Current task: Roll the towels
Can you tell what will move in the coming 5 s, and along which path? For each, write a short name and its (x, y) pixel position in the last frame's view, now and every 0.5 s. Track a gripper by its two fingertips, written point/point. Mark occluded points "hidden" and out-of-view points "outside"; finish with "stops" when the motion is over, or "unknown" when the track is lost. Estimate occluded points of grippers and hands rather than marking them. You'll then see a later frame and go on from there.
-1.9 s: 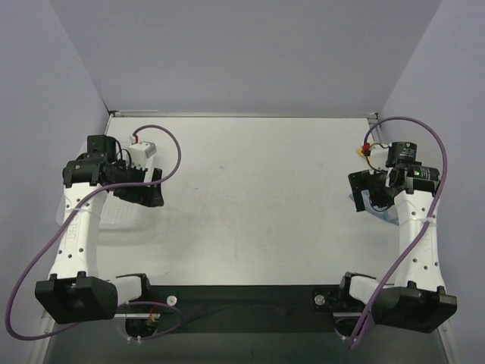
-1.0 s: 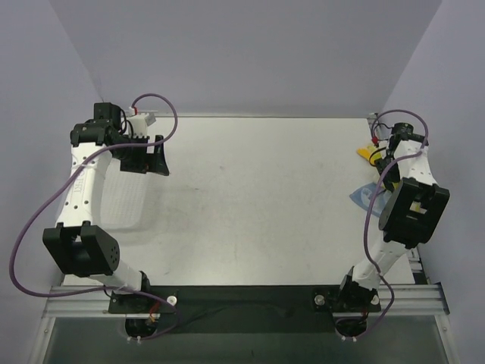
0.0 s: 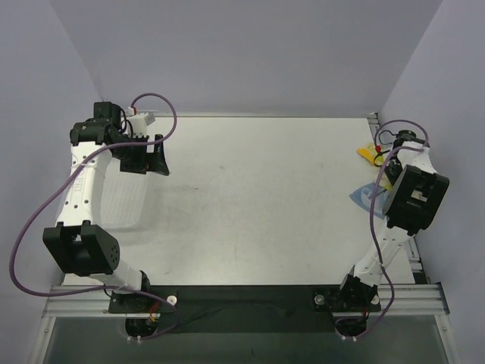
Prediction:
yellow-green patterned towel: (387, 168) (389, 165) (400, 168) (341, 151) (270, 161) (267, 184) (266, 206) (264, 207) (251, 219) (247, 222) (247, 222)
robot's left gripper: (147, 172)/(168, 172) (147, 172)/(169, 172) (147, 171)/(169, 171) (143, 171)/(165, 170) (140, 173)/(162, 173) (176, 195)/(191, 201) (205, 177)/(214, 183) (221, 181)/(222, 182) (188, 194)/(188, 194) (206, 197)/(209, 199) (205, 205)/(211, 209)
robot's right gripper: (403, 197)/(406, 196) (426, 188)/(427, 187) (448, 143)/(451, 143) (356, 114)/(358, 112) (307, 130)/(309, 128) (320, 210)/(321, 210) (328, 197)/(329, 197) (328, 202)/(329, 203) (304, 230)/(305, 231) (313, 200)/(321, 201) (296, 235)/(307, 227)

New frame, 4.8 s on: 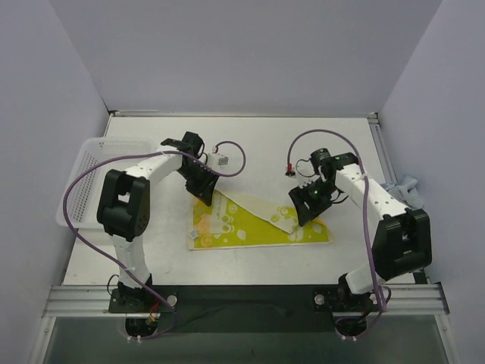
yellow-green patterned towel: (247, 222) (247, 222) (261, 210) (266, 206) (267, 206) (267, 206) (267, 207) (260, 188) (256, 158) (258, 159) (253, 200)
robot's left gripper: (206, 202)/(211, 205) (204, 209)/(210, 212) (202, 210)/(207, 213) (205, 205)/(210, 209) (233, 234)/(235, 246) (234, 234)/(235, 247) (230, 240)/(230, 242) (203, 197)/(203, 197) (192, 120)/(192, 120) (187, 195)/(187, 195) (192, 239)/(192, 239)
robot's right gripper: (301, 224)/(310, 219) (289, 231)/(297, 225) (299, 194)/(300, 195) (319, 192)/(326, 195) (328, 215)/(337, 216) (326, 221)/(331, 222) (327, 221)/(328, 221) (340, 186)/(341, 187) (341, 124)/(342, 124) (325, 184)/(326, 185) (331, 232)/(333, 232)

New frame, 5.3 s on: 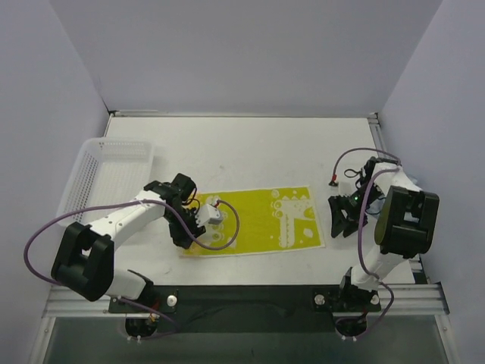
robot's left gripper: (187, 240)/(188, 248) (189, 244)/(190, 249) (173, 261)/(175, 265) (187, 238)/(189, 245) (186, 248)/(187, 253) (195, 204)/(199, 215) (185, 189)/(193, 197) (182, 186)/(191, 193) (180, 190)/(188, 197) (178, 192)/(185, 198) (183, 194)/(184, 195)
robot's right gripper: (333, 236)/(344, 236) (320, 228)/(324, 228) (323, 243)/(327, 242) (317, 224)/(319, 223) (319, 242)/(321, 241) (315, 193)/(320, 192) (312, 185)/(317, 184) (304, 188)/(312, 187) (306, 188)/(308, 187) stops

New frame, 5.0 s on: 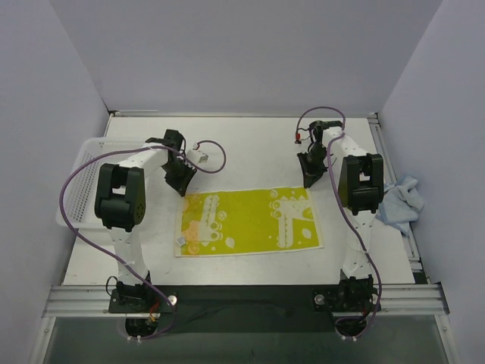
yellow-green patterned towel: (248, 221) (248, 213) (249, 204) (250, 211) (251, 215) (251, 215) (252, 217) (253, 217) (254, 211) stops
robot's left gripper: (182, 194)/(184, 195) (181, 184)/(182, 184) (182, 171)/(182, 171) (180, 197)/(180, 197) (183, 221)/(183, 221) (182, 210)/(182, 210) (183, 232)/(183, 232) (183, 233)/(183, 233) (184, 191)/(184, 191) (183, 220)/(183, 220) (184, 223)/(185, 224)
robot's right gripper: (306, 187)/(307, 187) (310, 180)/(312, 180) (313, 167)/(314, 167) (317, 186)/(318, 186) (317, 202)/(318, 202) (319, 199)/(320, 199) (321, 215)/(323, 215) (320, 218)/(322, 218) (323, 186)/(325, 186) (321, 205)/(323, 205) (320, 211)/(323, 210)

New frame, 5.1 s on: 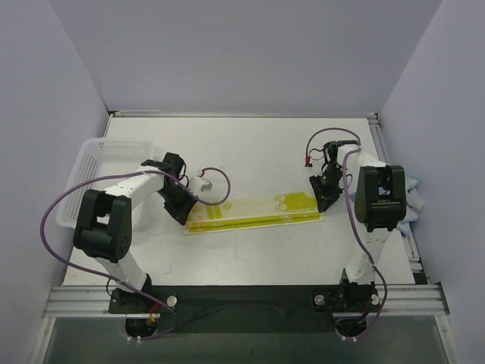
robot's left gripper: (183, 222)/(185, 223) (184, 216)/(184, 216) (184, 208)/(184, 208) (184, 221)/(184, 221) (183, 220)/(186, 224) (187, 217)/(189, 220) (194, 214)/(195, 214) (189, 205)/(200, 211) (185, 200)/(197, 209) stops
robot's right gripper: (321, 211)/(323, 210) (322, 202)/(324, 202) (322, 201)/(324, 201) (322, 208)/(323, 207) (323, 214)/(328, 212) (321, 199)/(325, 197) (314, 200)/(316, 200) (317, 190)/(328, 188) (320, 202)/(329, 203) (319, 206)/(324, 206) (317, 208)/(320, 208)

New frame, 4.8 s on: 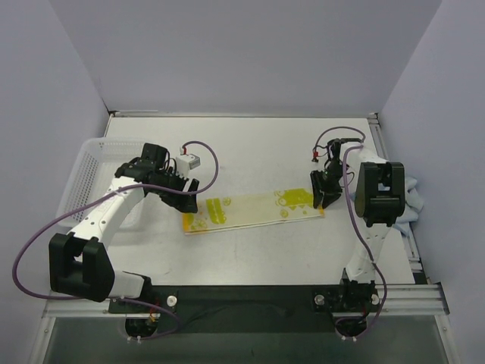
yellow-green patterned towel: (254, 211) (256, 211) (271, 205) (263, 208) (255, 210) (251, 211) (247, 212) (246, 212) (246, 212) (247, 213) (247, 208)
robot's left gripper: (183, 202)/(197, 210) (181, 203)/(196, 211) (182, 204)/(196, 212) (198, 217)/(200, 217) (208, 217)/(208, 217) (208, 221)/(209, 221) (208, 222)/(208, 222) (207, 222)/(208, 222) (213, 216)/(213, 216) (212, 213)/(213, 213) (214, 181)/(218, 183)
robot's right gripper: (315, 207)/(322, 207) (321, 208)/(323, 208) (332, 189)/(334, 189) (302, 190)/(303, 189) (282, 194)/(284, 193) (254, 203)/(255, 202) (243, 210)/(244, 209) (237, 211)/(247, 209) (270, 184)/(272, 184) (276, 216)/(278, 216) (281, 197)/(287, 198)

